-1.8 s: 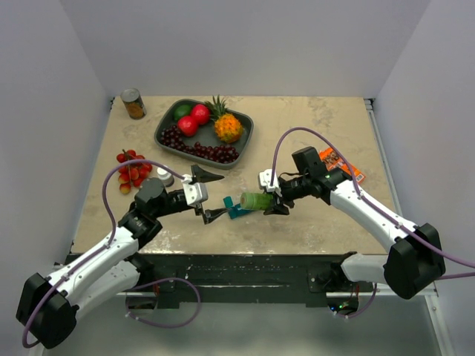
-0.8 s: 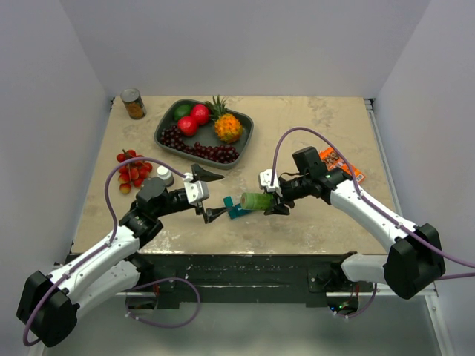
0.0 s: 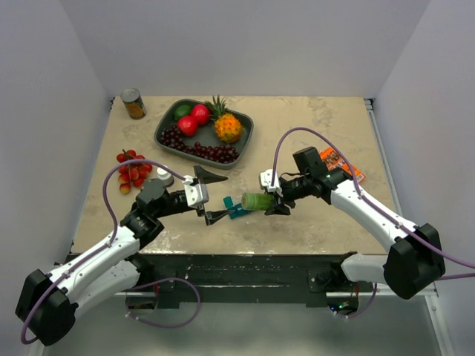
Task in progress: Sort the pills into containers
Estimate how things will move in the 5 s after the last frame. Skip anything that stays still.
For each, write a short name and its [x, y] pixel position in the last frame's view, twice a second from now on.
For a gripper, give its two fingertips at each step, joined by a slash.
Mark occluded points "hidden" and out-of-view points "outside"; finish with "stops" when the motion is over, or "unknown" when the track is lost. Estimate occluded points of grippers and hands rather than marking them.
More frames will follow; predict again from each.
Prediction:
green bottle cap: [245, 201] [245, 201] [245, 201] [245, 201] [246, 202] [246, 202] [247, 203] [248, 204] [239, 203] [222, 202] [177, 210]
robot's left gripper: [228, 179]/[235, 208] [231, 182]/[238, 212] [233, 183]/[238, 212] [238, 180]/[243, 210] [245, 188]/[247, 217] [247, 195]/[248, 210] [246, 198]/[249, 212] [244, 207]/[251, 206] [244, 209]/[250, 201] [218, 206]/[226, 199] [165, 216]/[177, 209]

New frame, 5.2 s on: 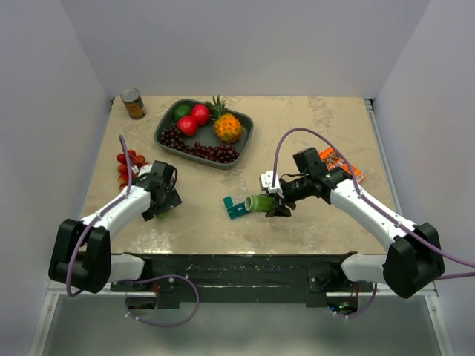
green pill bottle: [260, 204] [263, 185] [323, 73] [315, 114] [264, 175] [247, 207] [244, 204] stops
robot's left gripper: [153, 216]/[173, 205] [170, 194]/[192, 190] [190, 185]/[207, 195] [192, 182]/[208, 196] [189, 188]/[205, 193] [171, 183]/[191, 186] [161, 183]/[182, 184] stops
robot's right gripper: [266, 214]/[263, 200] [266, 200]/[267, 186] [298, 86]/[308, 73] [299, 144]/[299, 123] [265, 193]/[266, 178] [259, 216]/[257, 203] [254, 214]/[253, 201] stops

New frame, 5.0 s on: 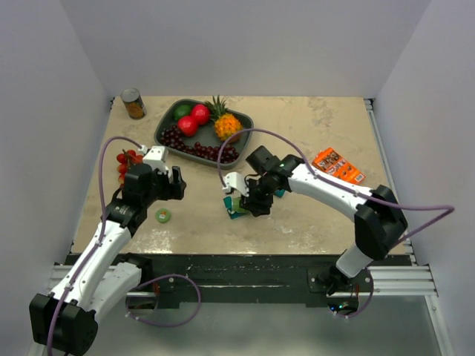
green pill bottle: [243, 204] [249, 176] [254, 172] [257, 173] [258, 172] [259, 171] [262, 175] [266, 169] [267, 174] stops
green bottle cap: [163, 216] [163, 216] [163, 216] [163, 216] [163, 216] [165, 215] [185, 205] [221, 195] [232, 181] [240, 177] [248, 174]
robot's left gripper: [163, 181]/[184, 184] [167, 187]/[188, 186] [158, 203]/[182, 196] [151, 214]/[175, 206] [152, 217]/[171, 209] [157, 218]/[170, 212] [179, 206]/[191, 201] [220, 193]/[226, 196] [230, 180]/[234, 183] [241, 178]/[244, 180] [247, 172]/[251, 173]
robot's right gripper: [255, 214]/[255, 200] [252, 189]/[252, 172] [249, 187]/[248, 170] [252, 187]/[250, 170] [253, 185]/[252, 168] [254, 185]/[252, 167] [258, 188]/[256, 172] [263, 182]/[263, 166] [267, 186]/[268, 171] stops

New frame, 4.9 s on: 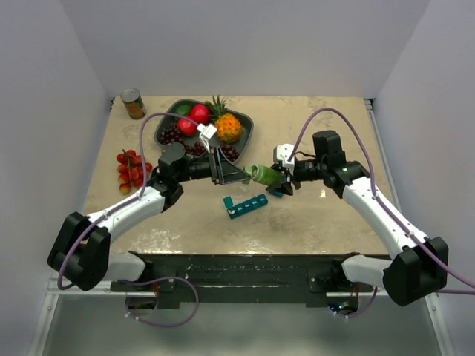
green pill bottle: [267, 176] [266, 176] [265, 177] [263, 179] [261, 181] [259, 183] [258, 184] [259, 187] [258, 192] [256, 198] [255, 201]
green bottle cap: [247, 174] [249, 174] [250, 174] [250, 175] [249, 176] [246, 178] [245, 179] [247, 183] [247, 189] [245, 196] [244, 200]
robot's left gripper: [247, 175]/[250, 176] [249, 170]/[254, 170] [249, 171]/[256, 172] [250, 175]/[256, 178] [248, 175]/[253, 181] [248, 174]/[249, 186] [249, 174]/[249, 186] [247, 185]/[253, 188] [249, 189]/[256, 186] [247, 200]/[253, 193] [245, 203]/[252, 195]
robot's right gripper: [266, 188]/[266, 172] [265, 186]/[265, 171] [264, 187]/[266, 173] [264, 193]/[265, 179] [263, 195]/[263, 180] [260, 198]/[259, 184] [259, 198]/[259, 185] [261, 202]/[262, 189] [264, 203]/[265, 189] [264, 208]/[264, 193] [263, 210]/[262, 195]

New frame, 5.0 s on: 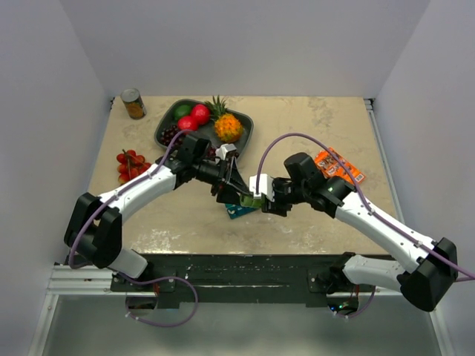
green pill bottle: [255, 201] [255, 200] [247, 197] [246, 200] [252, 191] [250, 189] stops
green bottle cap: [244, 200] [243, 198] [234, 196] [233, 199] [241, 189] [238, 184] [237, 184] [238, 185] [238, 183] stops
robot's left gripper: [245, 203]/[252, 194] [244, 203]/[251, 193] [248, 200]/[257, 189] [233, 179]/[243, 167] [186, 146]/[206, 168] [224, 167]/[227, 198] [239, 173]/[236, 202] [241, 176]/[239, 195] [240, 175]/[240, 191] [240, 173]/[242, 185] [237, 175]/[241, 187]
robot's right gripper: [262, 210]/[262, 195] [258, 213]/[258, 197] [247, 210]/[245, 194] [246, 212]/[243, 196] [253, 206]/[251, 189] [250, 203]/[248, 188] [250, 203]/[248, 188] [250, 204]/[247, 189] [250, 203]/[248, 188] [250, 200]/[250, 185] [248, 203]/[247, 190]

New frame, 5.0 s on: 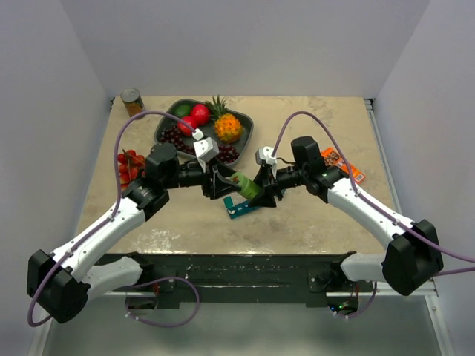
robot's left gripper: [237, 175]/[241, 187] [245, 174]/[247, 186] [242, 175]/[244, 185] [240, 174]/[245, 182] [238, 177]/[246, 180] [239, 182]/[246, 186] [238, 184]/[240, 195] [230, 174]/[237, 191] [213, 178]/[224, 194] [227, 167]/[241, 179] [232, 172]/[249, 183]
robot's right gripper: [248, 203]/[247, 190] [249, 206]/[247, 194] [248, 205]/[248, 192] [249, 202]/[250, 188] [250, 200]/[253, 187] [250, 207]/[252, 194] [245, 214]/[244, 203] [244, 209]/[242, 197] stops

